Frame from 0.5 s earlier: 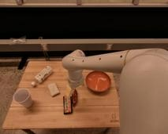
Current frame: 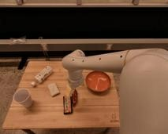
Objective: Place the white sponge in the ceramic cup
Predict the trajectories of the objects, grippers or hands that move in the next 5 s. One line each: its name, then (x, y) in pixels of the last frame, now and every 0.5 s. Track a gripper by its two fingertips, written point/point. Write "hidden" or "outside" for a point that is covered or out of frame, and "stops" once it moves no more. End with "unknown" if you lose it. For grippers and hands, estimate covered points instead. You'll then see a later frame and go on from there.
robot's right gripper: (69, 98)/(84, 88) (69, 98)/(84, 88) (69, 98)/(84, 88) (69, 98)/(84, 88) (69, 98)/(84, 88) (59, 95)/(74, 86) (46, 92)/(61, 82) (45, 92)/(60, 83) (44, 93)/(58, 84) (45, 93)/(59, 84) (48, 91)/(55, 87)

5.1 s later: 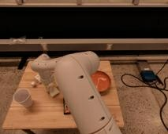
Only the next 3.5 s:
white sponge: (53, 90) (47, 90) (41, 89) (28, 94) (21, 94) (17, 94) (19, 95) (23, 96)
robot's right gripper: (49, 91)/(54, 87) (48, 86)/(49, 86) (38, 88)/(39, 87) (22, 93)/(23, 92) (9, 96)/(12, 91) (3, 100)/(13, 87) (5, 100)/(17, 85) (8, 97)/(20, 82)

